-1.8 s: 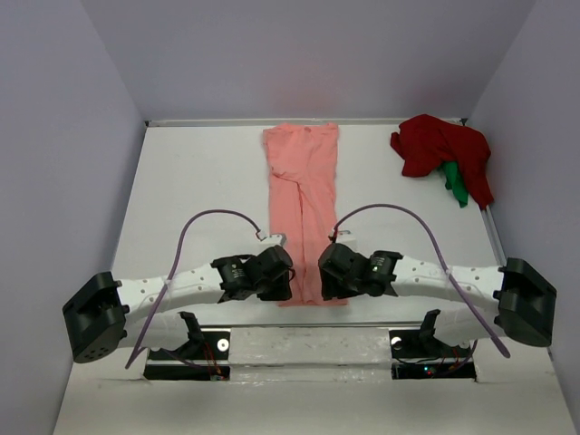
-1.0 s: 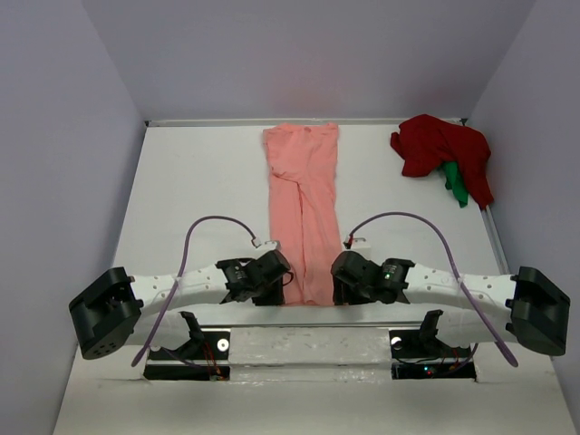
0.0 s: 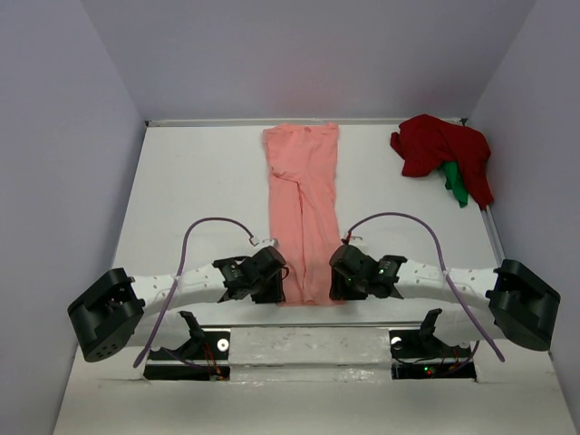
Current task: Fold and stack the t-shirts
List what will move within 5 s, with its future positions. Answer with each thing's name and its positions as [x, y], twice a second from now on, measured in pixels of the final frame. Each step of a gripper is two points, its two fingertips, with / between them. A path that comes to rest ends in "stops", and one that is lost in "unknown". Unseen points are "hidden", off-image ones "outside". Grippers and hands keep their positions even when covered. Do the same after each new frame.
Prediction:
pink t-shirt: [304, 213] [304, 213] [304, 214] [304, 214] [305, 215] [305, 216] [305, 214] [304, 206] [303, 192] stops
robot's left gripper: [276, 299]/[284, 298] [280, 298]/[280, 298] [279, 295]/[279, 295] [276, 295]/[276, 295] [275, 295]/[275, 295] [272, 291]/[272, 291] [273, 288]/[273, 288] [271, 287]/[271, 287] [272, 223]/[272, 223] [277, 206]/[277, 206] [276, 208]/[276, 208]
robot's right gripper: [330, 295]/[342, 295] [335, 295]/[336, 295] [340, 293]/[340, 293] [341, 293]/[341, 293] [343, 296]/[343, 296] [344, 294]/[344, 294] [345, 292]/[345, 292] [344, 290]/[344, 290] [341, 218]/[341, 218] [331, 210]/[331, 210] [331, 198]/[331, 198]

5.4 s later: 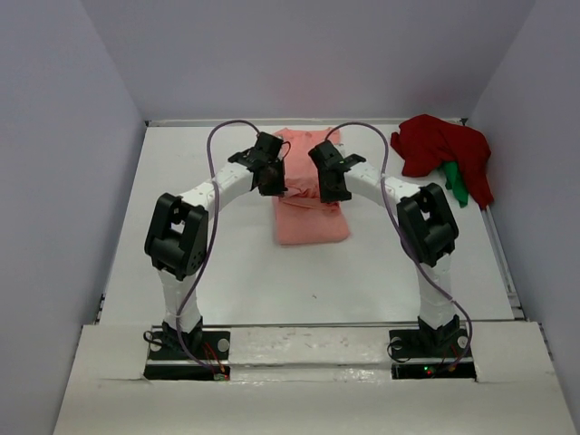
robot's left gripper: [282, 194]/[282, 194] [271, 193]/[271, 193] [259, 188]/[280, 185] [276, 201]/[276, 201] [288, 198]/[288, 198] [292, 194]/[292, 194] [292, 199]/[292, 199] [301, 210]/[301, 210] [311, 197]/[311, 197] [277, 189]/[277, 189] [281, 188]/[281, 188]
robot's right gripper: [330, 200]/[341, 199] [331, 179]/[348, 176] [343, 174]/[345, 174] [336, 203]/[336, 203] [318, 194]/[318, 194] [311, 192]/[311, 192] [316, 187]/[316, 187] [321, 183]/[321, 183] [340, 177]/[340, 177] [342, 191]/[342, 191] [338, 217]/[338, 217]

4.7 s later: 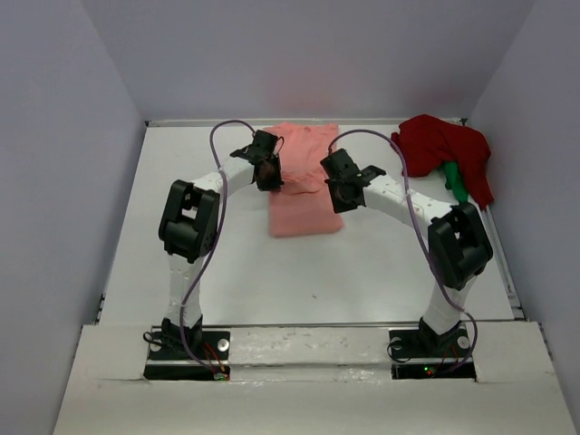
robot's right gripper: [342, 208]/[342, 208] [335, 209]/[335, 209] [316, 196]/[327, 192] [325, 169]/[336, 166] [327, 175]/[336, 173] [323, 177]/[331, 175] [321, 182]/[328, 180] [321, 180]/[329, 177] [319, 174]/[327, 172] [318, 175]/[326, 173] [317, 180]/[325, 178]

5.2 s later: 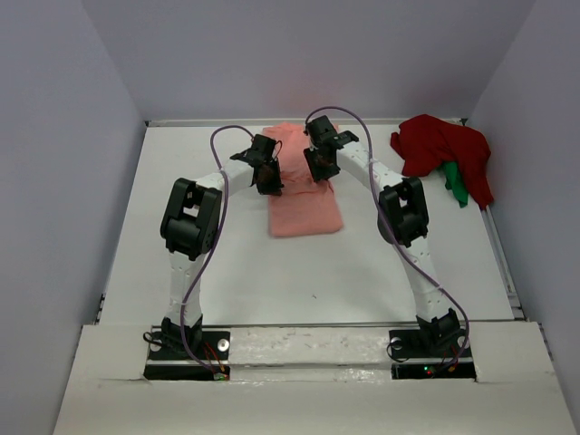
robot's left gripper: [281, 193]/[281, 193] [279, 192]/[279, 192] [276, 191]/[276, 191] [276, 191]/[276, 191] [275, 191]/[275, 191] [258, 185]/[258, 185] [278, 230]/[282, 229] [272, 208]/[282, 205] [274, 217]/[283, 213] [275, 220]/[285, 216] [276, 202]/[286, 198]
robot's right gripper: [317, 181]/[325, 178] [324, 179]/[324, 179] [329, 177]/[329, 177] [330, 178]/[330, 178] [334, 178]/[343, 177] [351, 188]/[367, 185] [341, 244]/[357, 243] [345, 217]/[361, 219] [341, 218]/[356, 220] [338, 214]/[352, 216] [336, 197]/[350, 199]

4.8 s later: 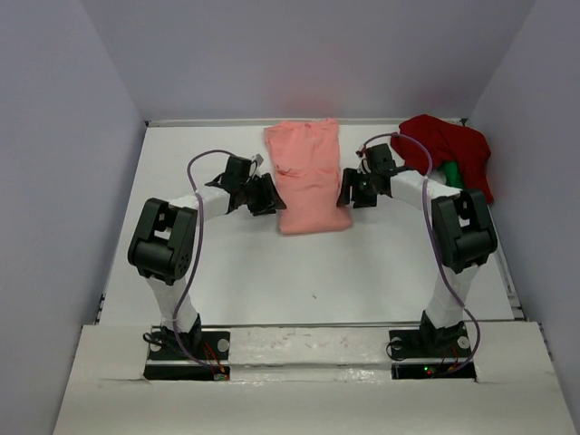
pink t-shirt: [308, 176] [308, 176] [308, 176] [308, 176] [308, 176] [308, 176] [308, 176] [307, 177] [304, 197] [311, 226] [315, 236]
robot's left gripper: [276, 210]/[286, 206] [270, 203]/[280, 199] [269, 209]/[279, 204] [261, 219]/[272, 214] [276, 195]/[276, 195] [269, 195]/[269, 195] [262, 182]/[262, 182] [259, 182]/[259, 182] [255, 173]/[255, 173] [251, 180]/[251, 180] [251, 188]/[251, 188]
robot's right gripper: [337, 204]/[352, 206] [337, 198]/[351, 200] [337, 201]/[350, 203] [346, 218]/[360, 221] [360, 186]/[360, 186] [327, 185]/[327, 185] [321, 183]/[321, 183] [314, 195]/[314, 195] [309, 218]/[309, 218] [319, 252]/[319, 252] [323, 258]/[323, 258]

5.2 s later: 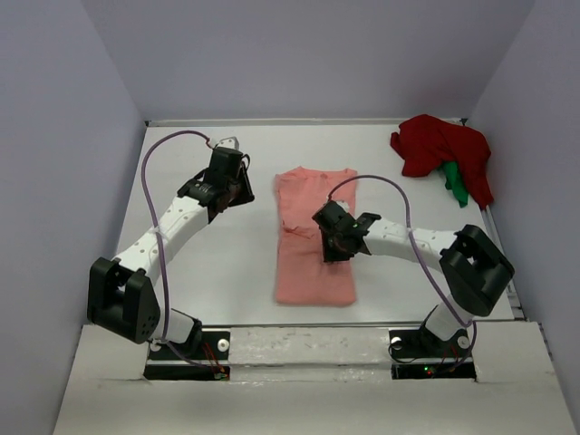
robot's left gripper: [243, 195]/[251, 194] [252, 226]/[264, 225] [268, 271]/[279, 268] [269, 284]/[280, 279] [268, 290]/[279, 285] [275, 294]/[284, 289] [278, 298]/[288, 293] stops
robot's right gripper: [325, 258]/[331, 258] [333, 254]/[351, 254] [344, 298]/[360, 300] [346, 302]/[363, 305] [337, 293]/[354, 297] [332, 289]/[348, 294] [340, 290]/[356, 295] [341, 292]/[358, 298] [332, 289]/[347, 295] [331, 298]/[348, 304] [330, 301]/[347, 308]

